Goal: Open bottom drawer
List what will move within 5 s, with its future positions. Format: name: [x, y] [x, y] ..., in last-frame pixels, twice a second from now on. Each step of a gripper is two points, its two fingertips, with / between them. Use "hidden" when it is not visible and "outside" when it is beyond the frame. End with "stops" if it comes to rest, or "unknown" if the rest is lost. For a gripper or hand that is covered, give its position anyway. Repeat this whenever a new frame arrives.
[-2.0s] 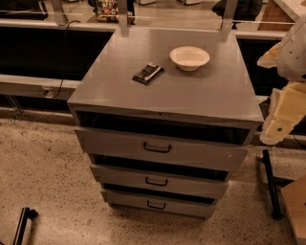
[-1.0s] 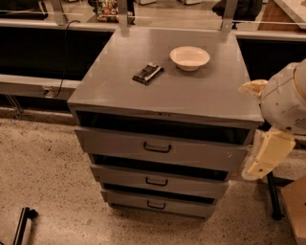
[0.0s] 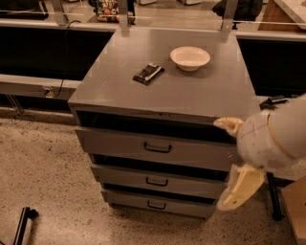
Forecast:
robot gripper with yellow fingers: [215, 123]/[219, 207] [205, 144]/[204, 228] [201, 159]/[196, 236] [195, 177]/[188, 243] [197, 187]/[190, 243] [200, 198]/[194, 243] [202, 213]/[196, 243] [202, 212]/[196, 243] [197, 213]/[191, 243] [190, 213]/[186, 243] [184, 211]/[181, 243]

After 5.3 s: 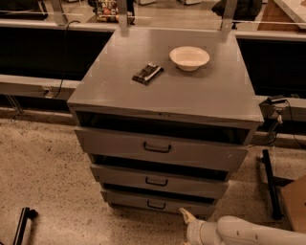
robot gripper with yellow fingers: [180, 209]/[178, 243] [179, 205]/[177, 243] [178, 201]/[177, 243] [178, 199]/[176, 243] [177, 199]/[176, 243] [177, 198]/[178, 241] [177, 196]/[179, 237] [180, 197]/[180, 231] [182, 198]/[179, 224] [182, 199]/[180, 221] [182, 202]/[180, 221]

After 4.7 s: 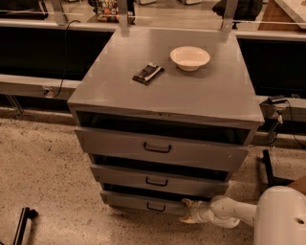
grey drawer with black handle: [157, 201] [156, 203] [156, 204] [156, 204] [156, 204] [156, 204] [156, 204] [156, 206] [156, 208] [155, 211] [155, 212]
robot gripper with yellow fingers: [182, 200]/[180, 220] [182, 203]/[180, 222] [182, 203]/[181, 230] [181, 201]/[182, 240] [182, 200]/[183, 242] [185, 201]/[184, 238] [187, 203]/[184, 230] [187, 206]/[185, 228] [186, 210]/[185, 230] [186, 213]/[185, 234] [187, 211]/[186, 238]

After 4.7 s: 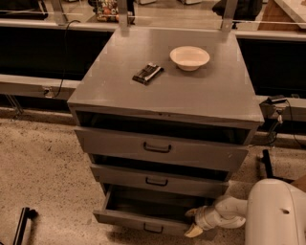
grey drawer with black handle: [155, 212] [155, 212] [155, 212] [155, 212] [155, 212] [154, 215] [154, 218] stops
robot gripper with yellow fingers: [185, 214]/[185, 235] [187, 209]/[186, 240] [189, 204]/[188, 243] [187, 211]/[189, 243] [184, 217]/[186, 243] [183, 225]/[183, 243] [182, 234]/[181, 243] [180, 238]/[181, 243] [181, 223]/[187, 243] [181, 217]/[187, 243] [180, 218]/[185, 243]

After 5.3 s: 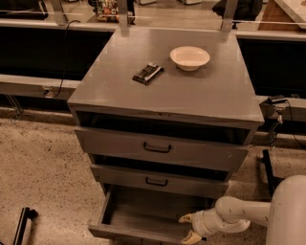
grey drawer with black handle: [153, 219] [153, 219] [153, 219] [153, 219] [153, 219] [153, 220] [153, 222] [153, 225] [153, 226] stops
robot gripper with yellow fingers: [179, 221]/[182, 242] [179, 227]/[180, 232] [181, 222]/[181, 224] [181, 220]/[181, 223] [180, 223]/[180, 226] [182, 229]/[182, 232] [182, 237]/[182, 240] [183, 242]/[183, 243] [183, 243]/[183, 243] stops

